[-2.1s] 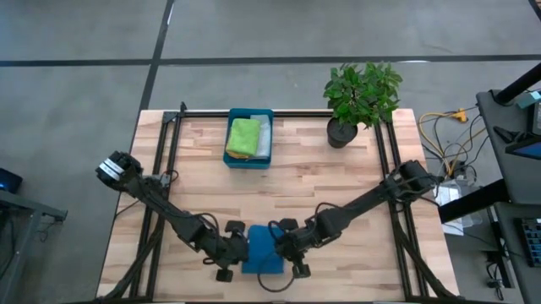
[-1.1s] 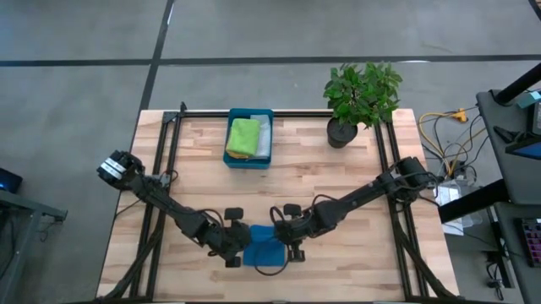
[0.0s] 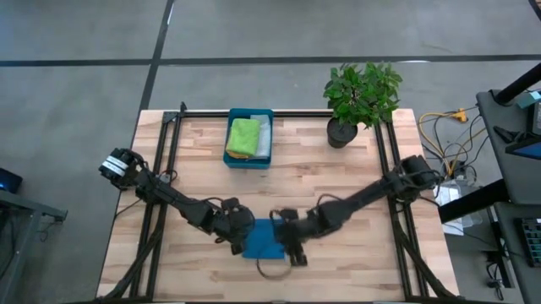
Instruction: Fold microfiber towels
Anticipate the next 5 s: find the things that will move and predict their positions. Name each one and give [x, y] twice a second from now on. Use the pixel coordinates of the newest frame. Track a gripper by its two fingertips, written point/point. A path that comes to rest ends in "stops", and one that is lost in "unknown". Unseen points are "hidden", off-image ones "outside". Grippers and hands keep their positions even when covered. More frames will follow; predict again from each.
blue microfiber towel: [264, 239] [265, 239] [269, 239] [272, 246] [271, 246] [268, 243] [265, 234] [260, 196] [255, 158] [253, 126] [254, 129]
robot's left gripper: [250, 224]/[252, 231] [239, 240]/[241, 247] [232, 253]/[234, 260] [249, 259]/[251, 266] [269, 245]/[271, 253] [273, 236]/[274, 248] [263, 244]/[263, 244] [252, 216]/[252, 216] [249, 161]/[249, 161] [249, 116]/[249, 116] [250, 122]/[250, 122]
robot's right gripper: [279, 249]/[278, 239] [282, 264]/[278, 252] [286, 253]/[286, 252] [284, 246]/[284, 245] [285, 244]/[285, 244] [278, 239]/[277, 239] [275, 236]/[275, 235] [291, 230]/[291, 225] [297, 230]/[299, 224] [311, 249]/[313, 245] [317, 247]/[319, 243]

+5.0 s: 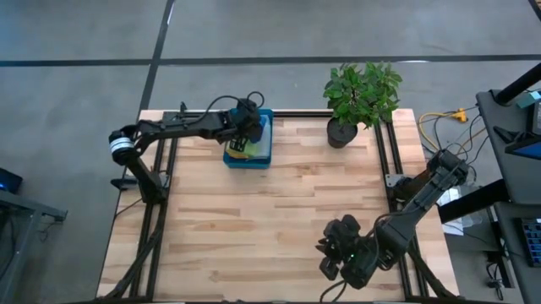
blue microfiber towel: [254, 129] [254, 140] [255, 149] [255, 144] [258, 130] [259, 110] [270, 131] [265, 130] [256, 140] [254, 149] [252, 158]
robot's left gripper: [250, 122]/[250, 122] [260, 141]/[260, 141] [258, 152]/[256, 156] [255, 145]/[253, 150] [259, 115]/[259, 115] [260, 94]/[260, 94] [268, 120]/[268, 120] [253, 117]/[253, 117] [239, 136]/[239, 136] [237, 144]/[237, 144] [238, 153]/[238, 153]
robot's right gripper: [317, 247]/[319, 243] [319, 249]/[321, 245] [321, 252]/[323, 248] [320, 251]/[322, 247] [320, 251]/[322, 247] [320, 251]/[322, 247] [321, 251]/[323, 247] [321, 251]/[323, 247] [318, 248]/[320, 244] [267, 205]/[272, 196] [247, 185]/[255, 171]

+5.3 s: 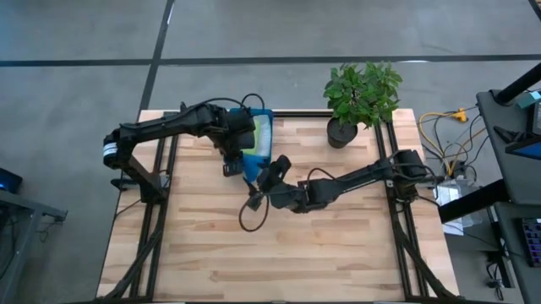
blue microfiber towel: [251, 164] [247, 168] [244, 167] [241, 167] [246, 156] [249, 119] [246, 132] [246, 142] [244, 147] stops
robot's left gripper: [241, 159]/[241, 159] [241, 164]/[241, 164] [239, 163]/[239, 163] [230, 163]/[230, 163] [236, 144]/[236, 144] [237, 108]/[237, 108] [231, 128]/[231, 128] [233, 145]/[233, 145] [225, 149]/[225, 156] [224, 144]/[225, 150] [231, 158]/[231, 158]
robot's right gripper: [244, 175]/[255, 162] [244, 173]/[254, 162] [248, 171]/[252, 166] [257, 167]/[257, 167] [264, 145]/[264, 145] [264, 113]/[264, 113] [260, 132]/[260, 132] [260, 150]/[260, 149] [265, 159]/[266, 151] [269, 156]/[271, 147] [286, 187]/[287, 178]

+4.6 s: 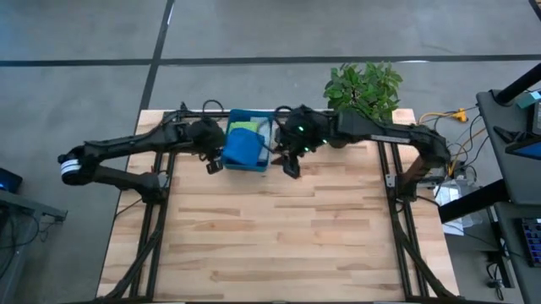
robot's left gripper: [222, 146]/[223, 150] [232, 161]/[232, 161] [229, 148]/[229, 148] [201, 121]/[201, 121] [161, 97]/[161, 97] [105, 109]/[105, 109] [127, 115]/[127, 115] [159, 131]/[159, 131] [178, 137]/[178, 137] [210, 154]/[210, 154] [218, 175]/[218, 175]
robot's right gripper: [271, 162]/[272, 152] [290, 191]/[291, 183] [295, 201]/[295, 194] [296, 150]/[294, 145] [375, 77]/[372, 64] [471, 93]/[469, 83] [487, 118]/[482, 110] [449, 125]/[445, 119] [425, 128]/[420, 124] [380, 147]/[377, 143] [342, 173]/[341, 171]

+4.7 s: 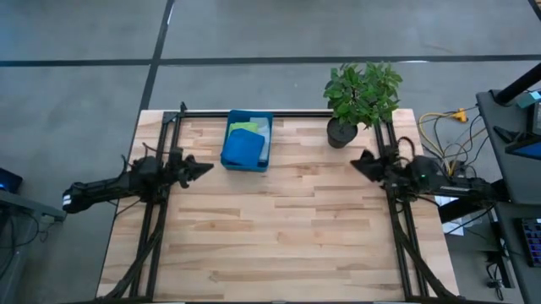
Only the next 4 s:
robot's left gripper: [216, 167]/[216, 167] [219, 177]/[219, 177] stops
robot's right gripper: [353, 163]/[351, 161] [342, 172]/[341, 171] stops

